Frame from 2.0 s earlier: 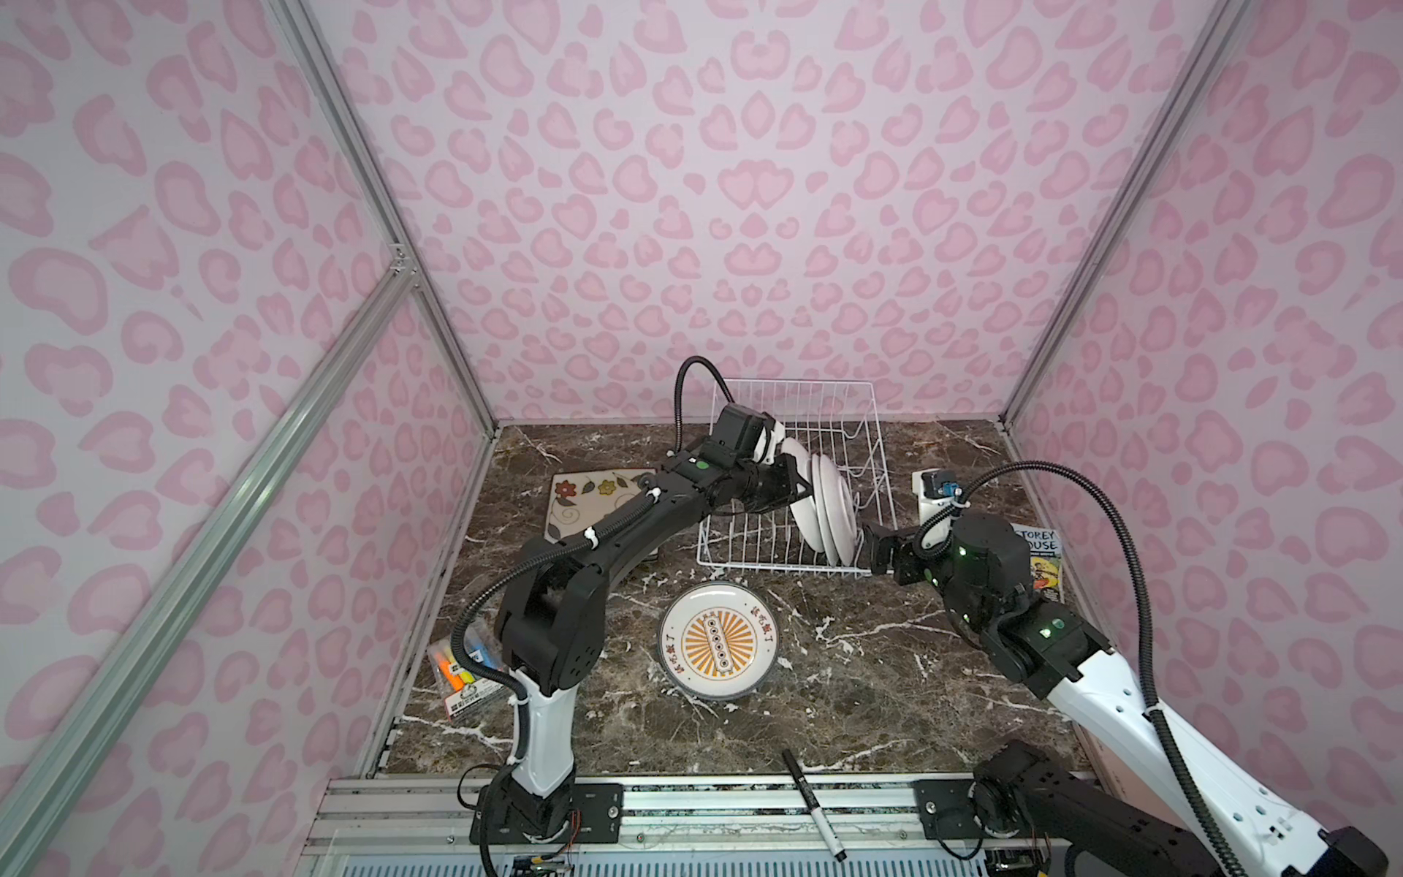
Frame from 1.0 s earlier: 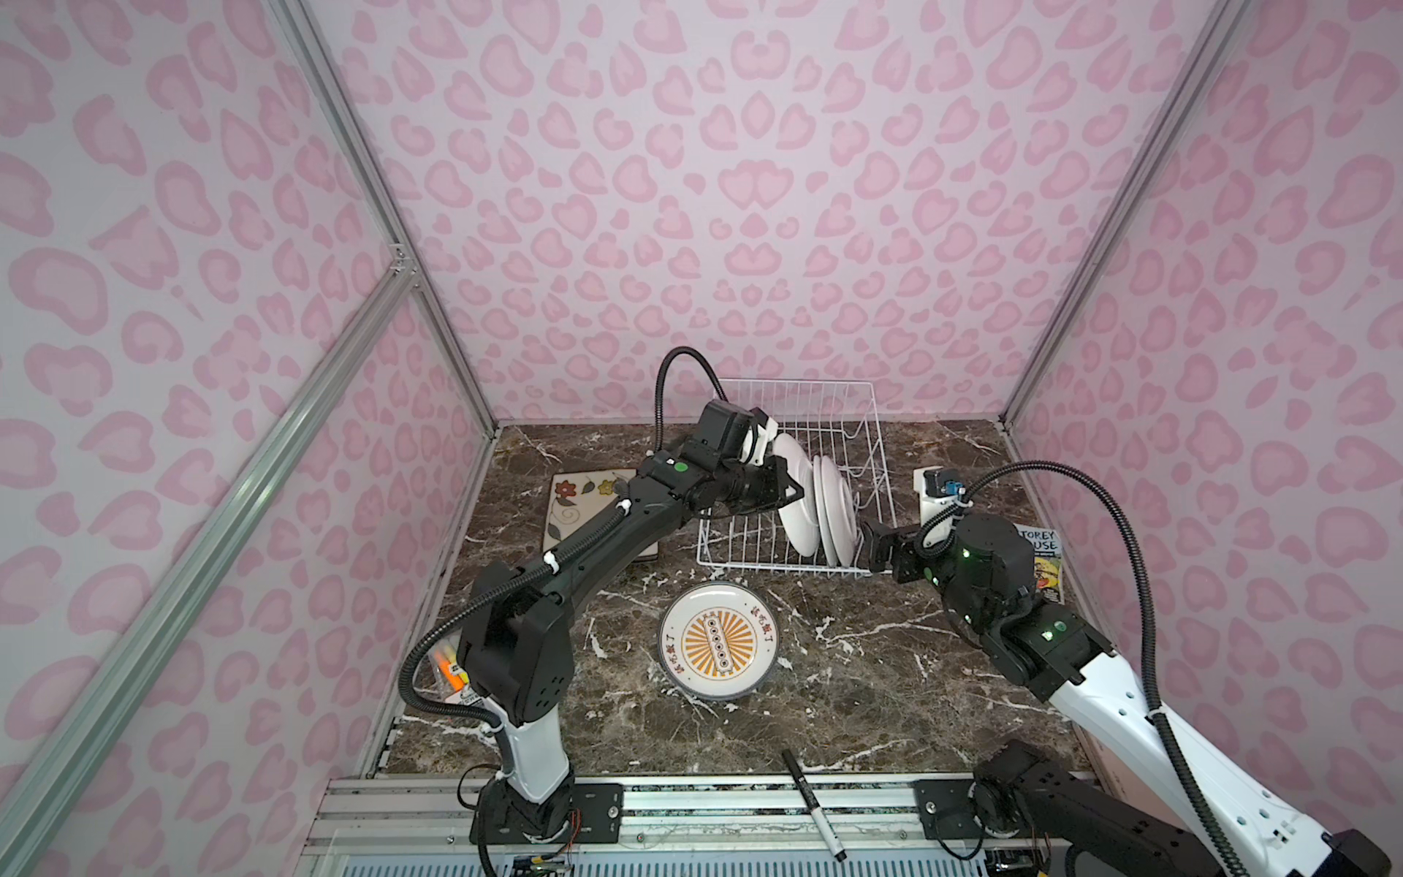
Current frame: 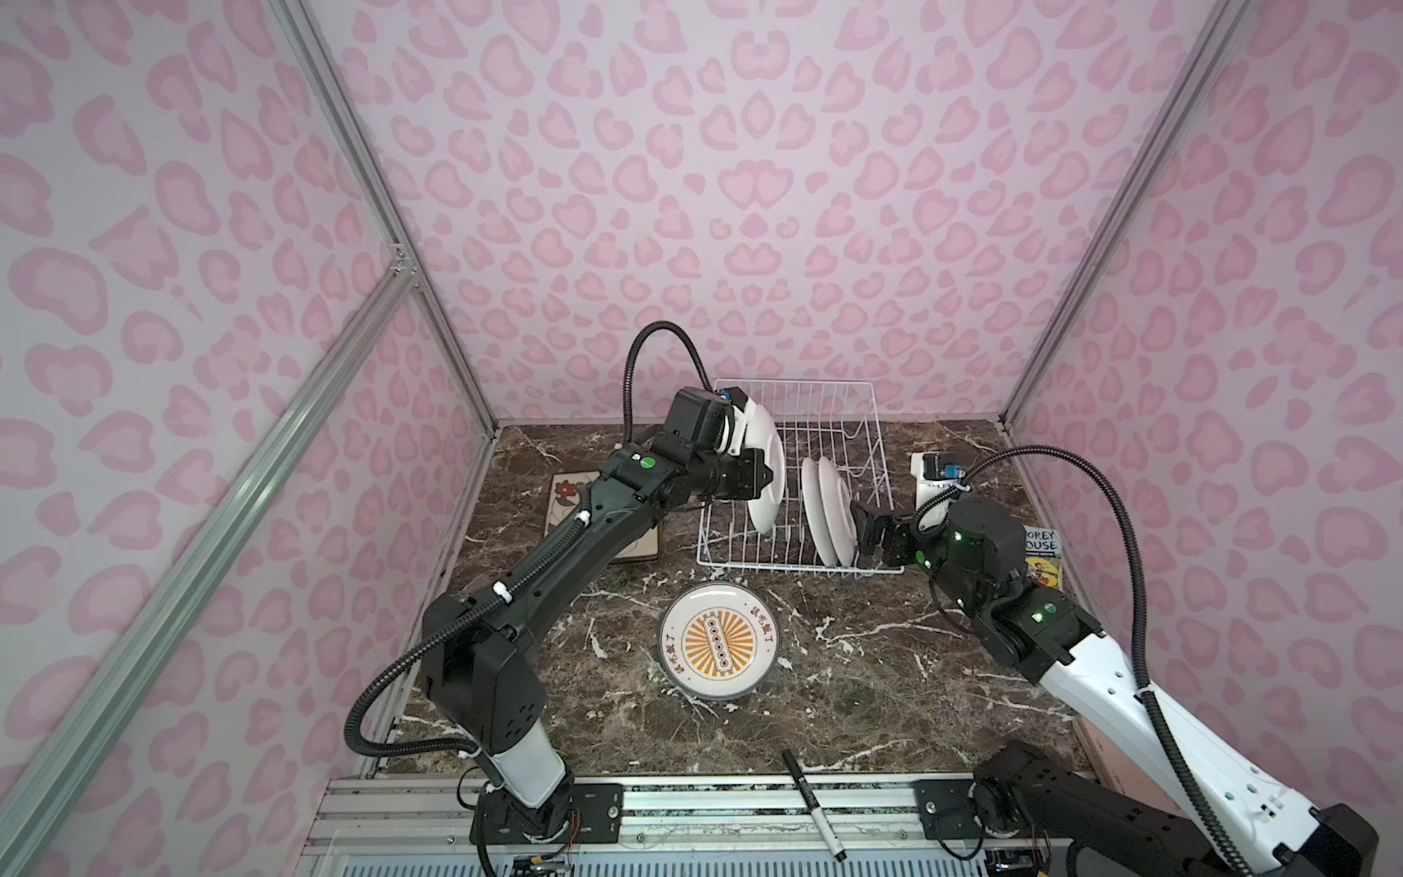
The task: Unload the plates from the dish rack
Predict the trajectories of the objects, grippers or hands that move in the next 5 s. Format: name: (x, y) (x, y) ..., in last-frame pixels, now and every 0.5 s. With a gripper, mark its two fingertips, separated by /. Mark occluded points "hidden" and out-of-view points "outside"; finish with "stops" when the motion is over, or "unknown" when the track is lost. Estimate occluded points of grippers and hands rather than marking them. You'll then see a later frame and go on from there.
orange sunburst plate: (761, 465) (754, 467) (748, 470) (746, 472) (760, 476) (767, 478) (769, 477) (796, 471) (821, 466) stops
robot's left gripper: (767, 475)/(771, 475) (733, 465)/(737, 468) (723, 486)/(726, 491) (735, 504)/(737, 509) (750, 506)/(751, 511) (755, 505)/(755, 510) (755, 494)/(757, 518) (748, 477)/(763, 525) (718, 451)/(762, 503) (683, 432)/(739, 453) (721, 449)/(758, 441)
robot's right gripper: (853, 503)/(911, 496) (849, 472)/(902, 477) (841, 448)/(886, 461) (820, 450)/(856, 462) (801, 462)/(830, 473) (802, 475)/(815, 481) (806, 473)/(808, 474) (830, 471)/(832, 472) (868, 474)/(870, 475) (863, 468)/(864, 470) (856, 469)/(858, 471)

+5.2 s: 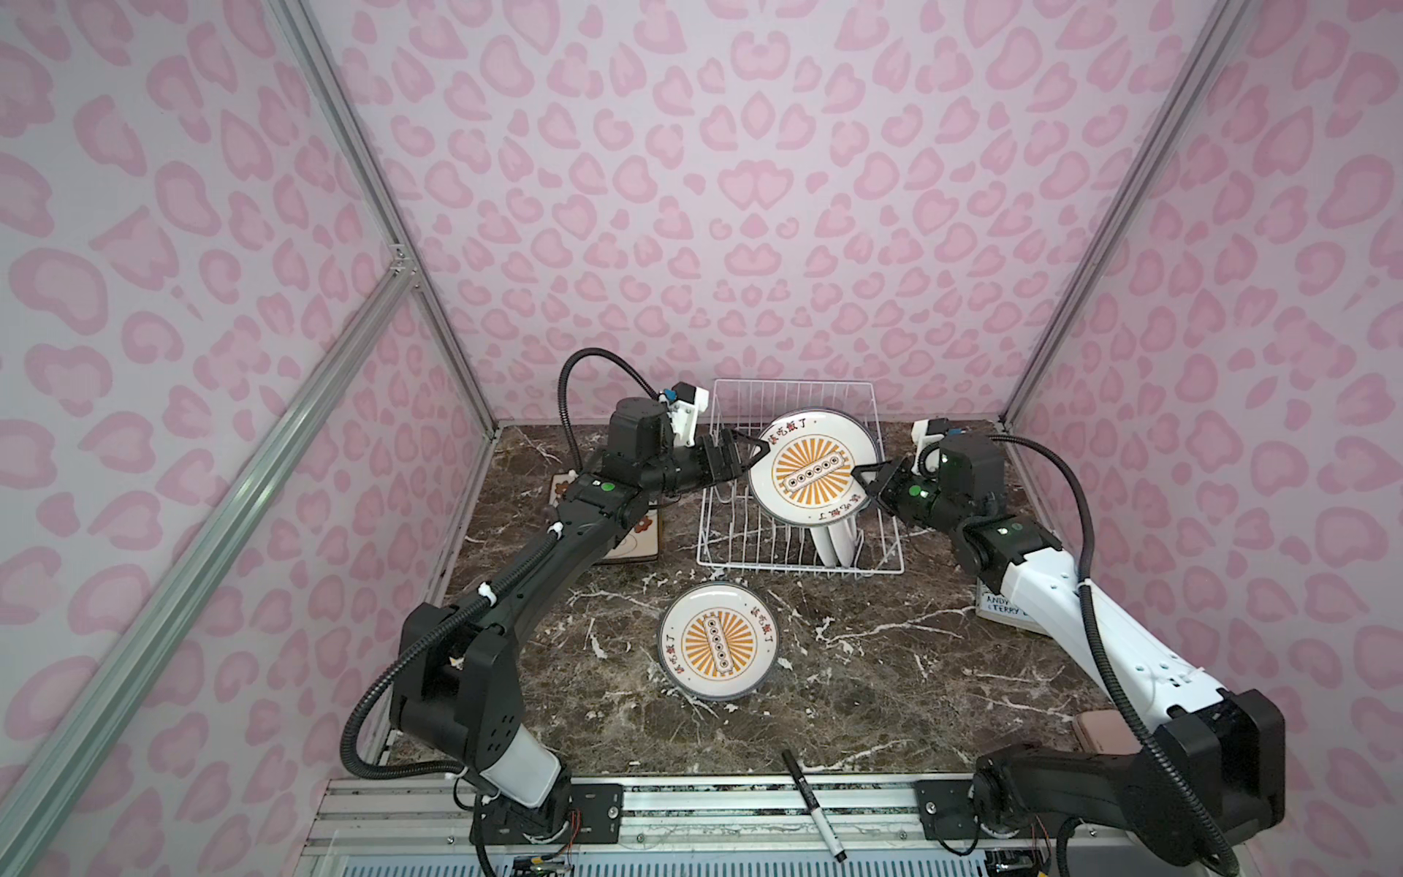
orange sunburst plate: (813, 467) (810, 468) (806, 469) (804, 468) (792, 473) (753, 486) (717, 528) (693, 603) (701, 638) stops
robot's left gripper: (735, 461)/(769, 448) (754, 484)/(776, 468) (763, 485)/(774, 476) (767, 481)/(769, 479) (752, 479)/(754, 477) (710, 496)/(713, 495) (678, 548)/(681, 546) (654, 618)/(657, 616) (661, 650)/(663, 648) (671, 649)/(674, 647) (667, 660)/(684, 649)
robot's right gripper: (855, 470)/(857, 472) (850, 473)/(852, 475) (845, 473)/(847, 475) (846, 471)/(847, 473) (846, 452)/(875, 471) (844, 475)/(894, 462) (792, 551)/(832, 504) (775, 583)/(806, 528) (765, 595)/(793, 538) (772, 601)/(801, 544) (774, 602)/(804, 546)

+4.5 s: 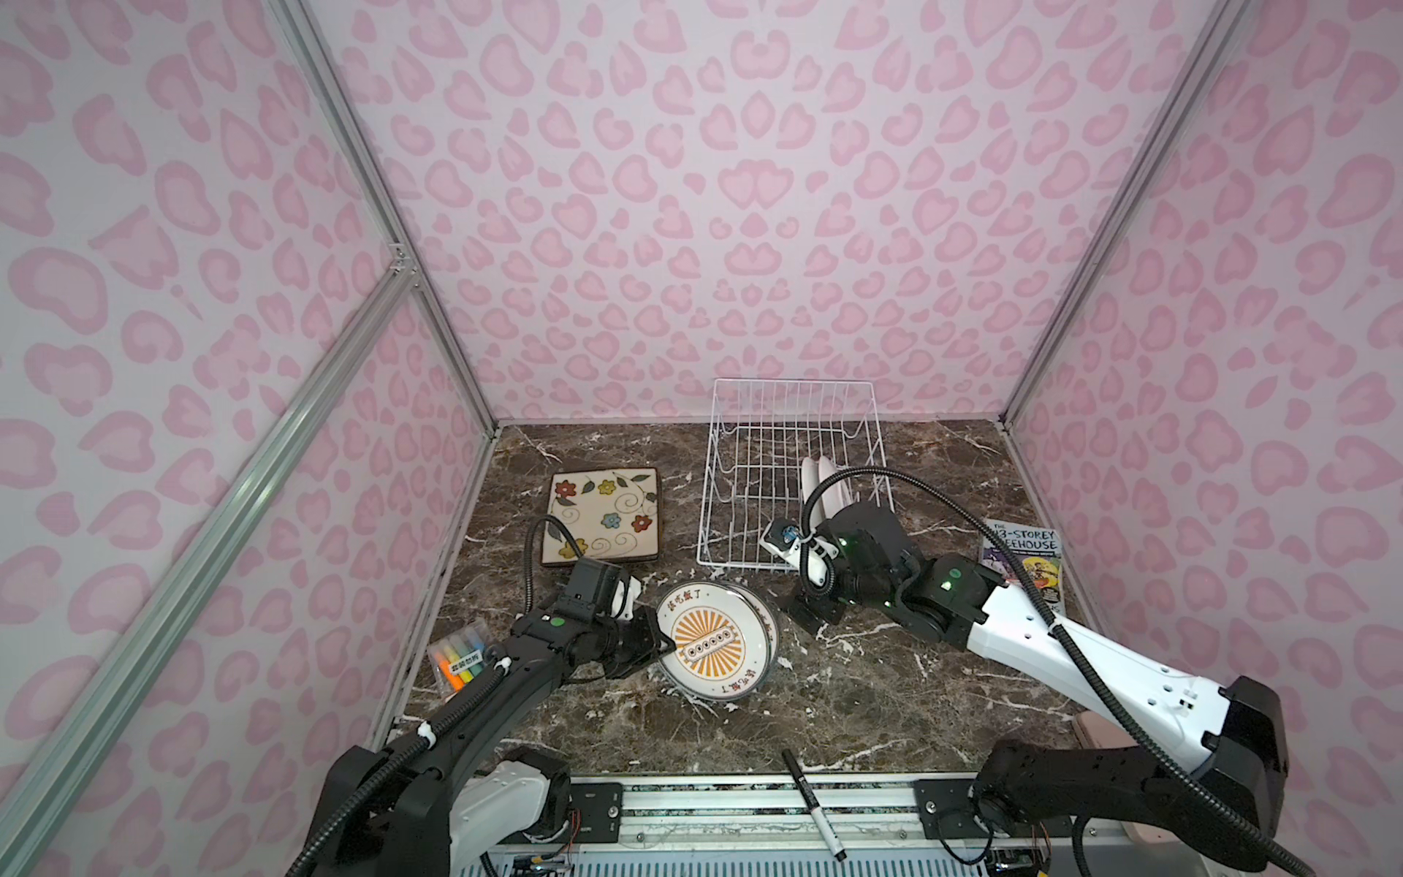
robot's left gripper: (671, 649)/(674, 647) (667, 660)/(684, 649) (656, 665)/(692, 642) (656, 656)/(696, 633) (645, 635)/(689, 616) (646, 545)/(692, 531) (690, 520)/(733, 509) (756, 492)/(794, 481) (795, 497)/(820, 489) (801, 504)/(821, 497) (808, 502)/(821, 497)
robot's right gripper: (772, 601)/(801, 544) (774, 602)/(804, 546) (777, 594)/(810, 540) (783, 594)/(819, 541) (797, 577)/(840, 530) (817, 541)/(873, 506) (827, 536)/(884, 507) (849, 530)/(906, 507) stops

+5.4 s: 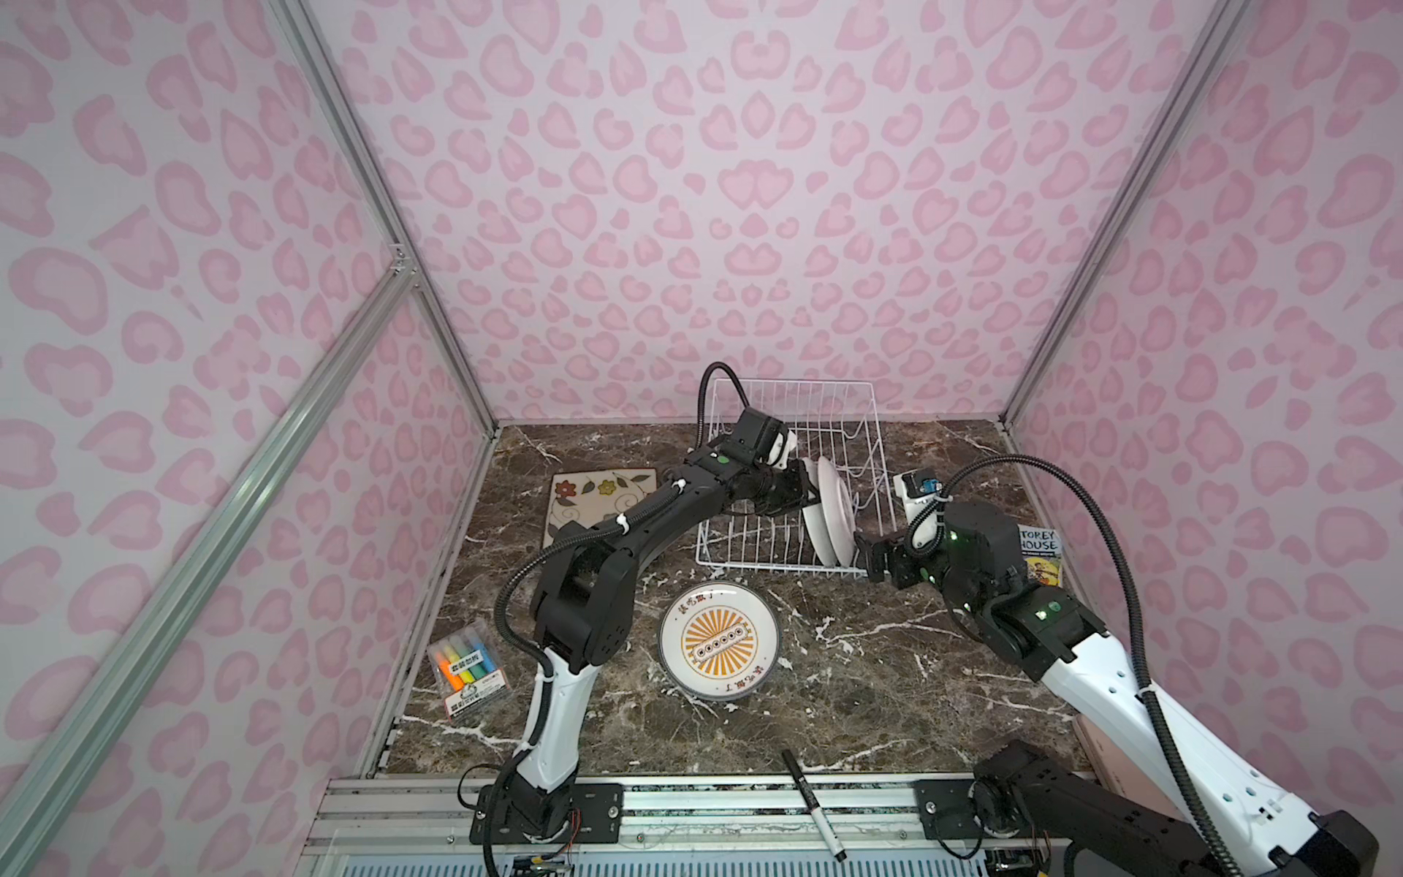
white plate with dark rim and Chinese characters: (818, 511) (813, 511) (811, 506) (809, 501) (804, 496) (794, 491) (774, 480) (746, 464) (718, 448) (715, 456) (721, 468)
robot's left gripper: (812, 501)/(819, 499) (814, 501)/(817, 499) (815, 498)/(818, 497) (814, 487)/(817, 486) (808, 481)/(811, 480) (797, 476)/(801, 475) (776, 475)/(779, 474) (758, 453)/(761, 453) (711, 468)/(715, 471) (706, 500)/(709, 504) (719, 507)/(721, 511)
robot's right gripper: (857, 534)/(914, 515) (857, 531)/(915, 512) (858, 528)/(915, 511) (861, 523)/(919, 509) (860, 524)/(918, 511) (857, 521)/(915, 509) (856, 514)/(913, 501) (849, 509)/(905, 499) (847, 476)/(898, 477) (816, 457)/(853, 470) (801, 448)/(830, 463)

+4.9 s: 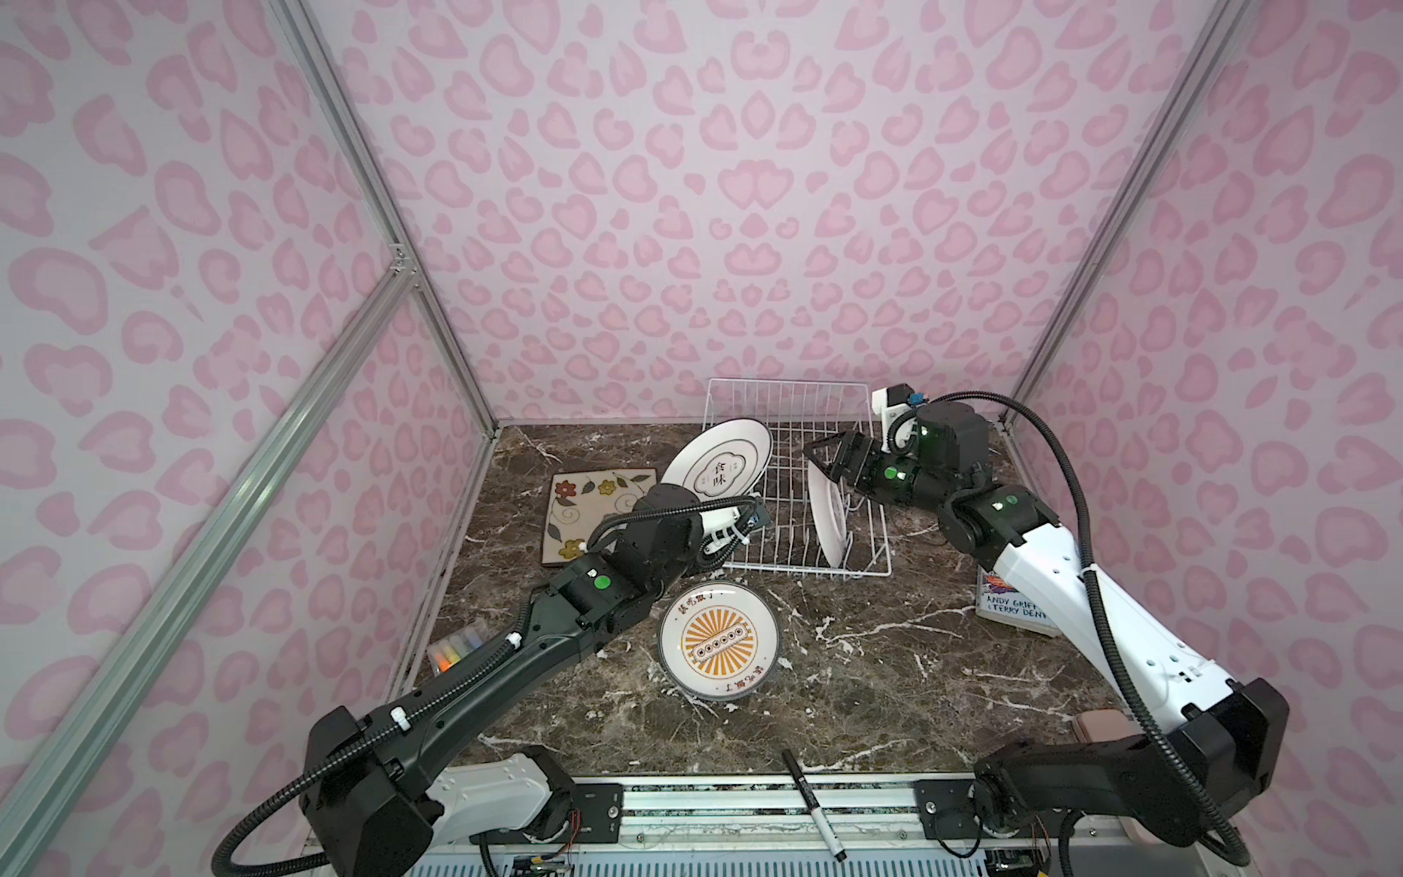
white plate with dark rim and Chinese characters: (717, 467) (737, 471) (748, 475) (759, 479) (770, 479) (792, 463) (820, 455) (823, 456) (806, 460) (796, 460) (788, 460)
robot's left gripper: (714, 505)/(717, 509) (734, 508)/(736, 512) (750, 517)/(751, 521) (756, 516)/(757, 520) (760, 507)/(764, 526) (745, 481)/(768, 525) (688, 453)/(743, 490) (680, 446)/(722, 449) (731, 465)/(758, 454) (748, 478)/(764, 469) (751, 473)/(756, 470)
robot's right gripper: (806, 448)/(835, 464) (794, 454)/(819, 468) (793, 467)/(809, 478) (791, 478)/(802, 485) (798, 478)/(801, 480) (825, 462)/(827, 464) (862, 452)/(864, 455) (859, 457)/(862, 459) (840, 459)/(842, 460) (826, 459)/(828, 461) (819, 460)/(821, 462)

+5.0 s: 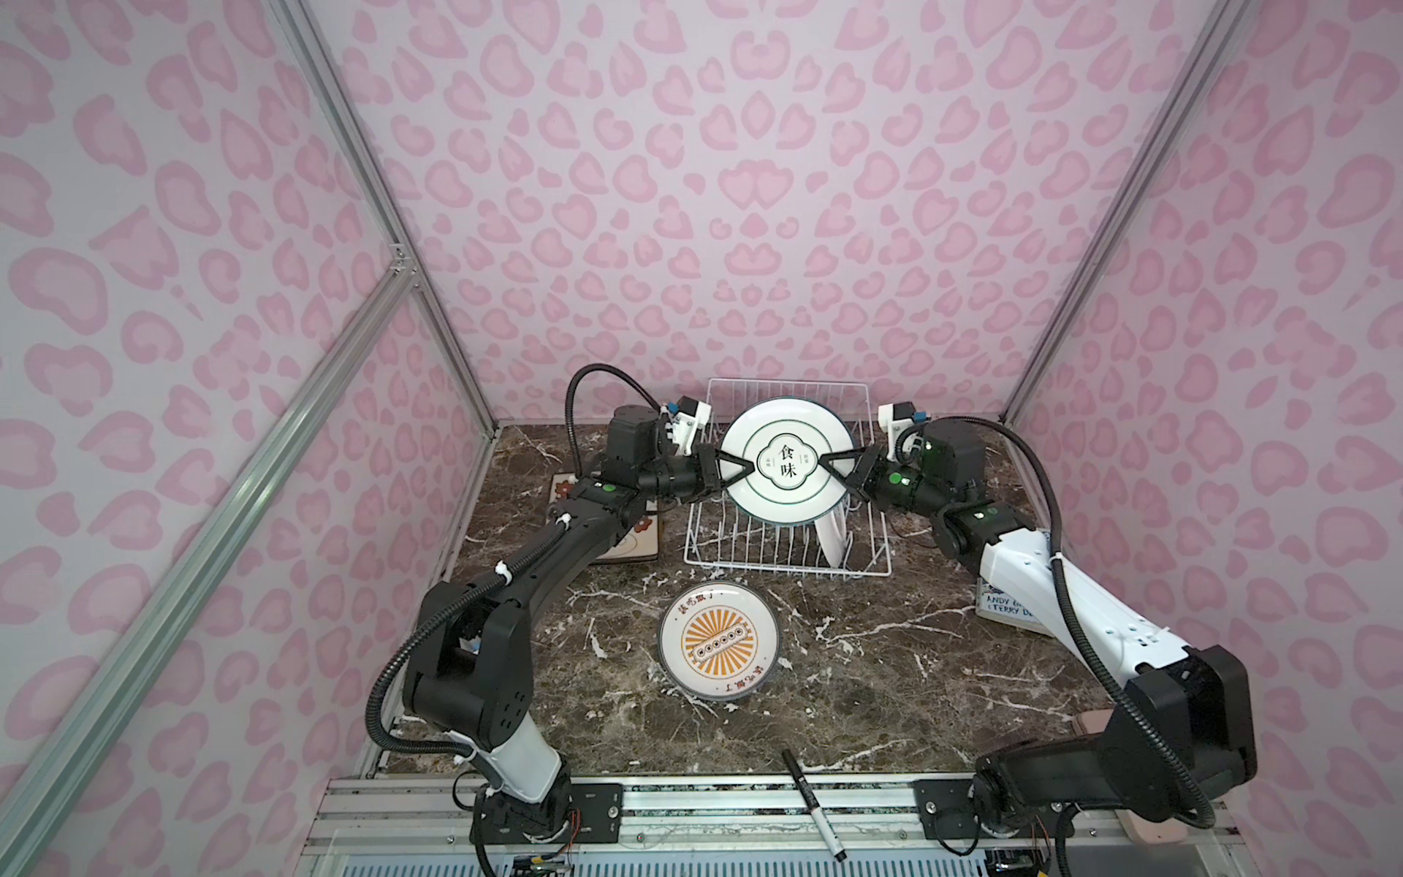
white plate with dark rim and Chinese characters: (787, 460) (785, 464) (779, 466) (755, 487) (722, 540) (700, 610) (702, 635) (710, 636) stops
robot's left gripper: (752, 472)/(755, 470) (750, 469)/(752, 468) (743, 471)/(745, 470) (716, 481)/(719, 480) (679, 546)/(683, 545) (657, 614)/(660, 612) (661, 643)/(665, 640) (672, 637)/(675, 635) (668, 644)/(678, 637) (651, 646)/(687, 626) (652, 650)/(693, 631)
robot's right gripper: (819, 460)/(821, 462) (818, 462)/(823, 468) (821, 457)/(846, 472) (840, 463)/(883, 467) (826, 518)/(875, 489) (814, 551)/(858, 508) (806, 557)/(848, 513) (802, 554)/(845, 512) stops

